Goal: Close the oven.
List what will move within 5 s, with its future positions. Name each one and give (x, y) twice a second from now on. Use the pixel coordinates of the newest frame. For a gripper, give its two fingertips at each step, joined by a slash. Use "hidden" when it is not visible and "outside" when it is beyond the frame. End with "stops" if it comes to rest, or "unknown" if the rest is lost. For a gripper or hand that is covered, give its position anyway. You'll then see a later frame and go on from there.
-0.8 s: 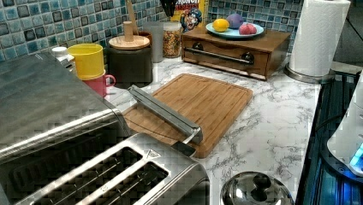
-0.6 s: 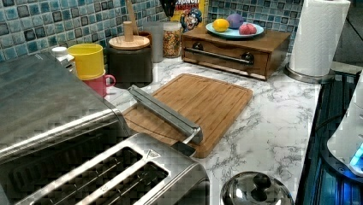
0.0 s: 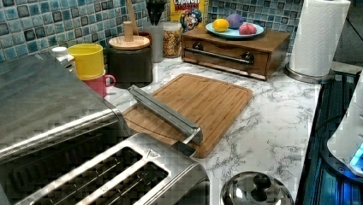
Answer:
black robot gripper: (153, 25)/(157, 25) (155, 51)/(158, 52) (176, 80)/(180, 82) (172, 84)/(176, 86) (169, 100)/(173, 102) (166, 99)/(170, 102) (162, 99)/(166, 102) (156, 100)/(160, 103) (151, 99)/(156, 101) stops

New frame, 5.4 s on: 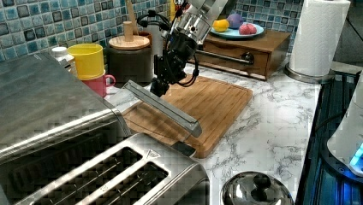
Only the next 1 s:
glass oven door with gray handle: (150, 120) (134, 112) (119, 105)
black robot gripper: (151, 95)/(156, 98) (121, 85)/(126, 88) (90, 76)/(95, 78)

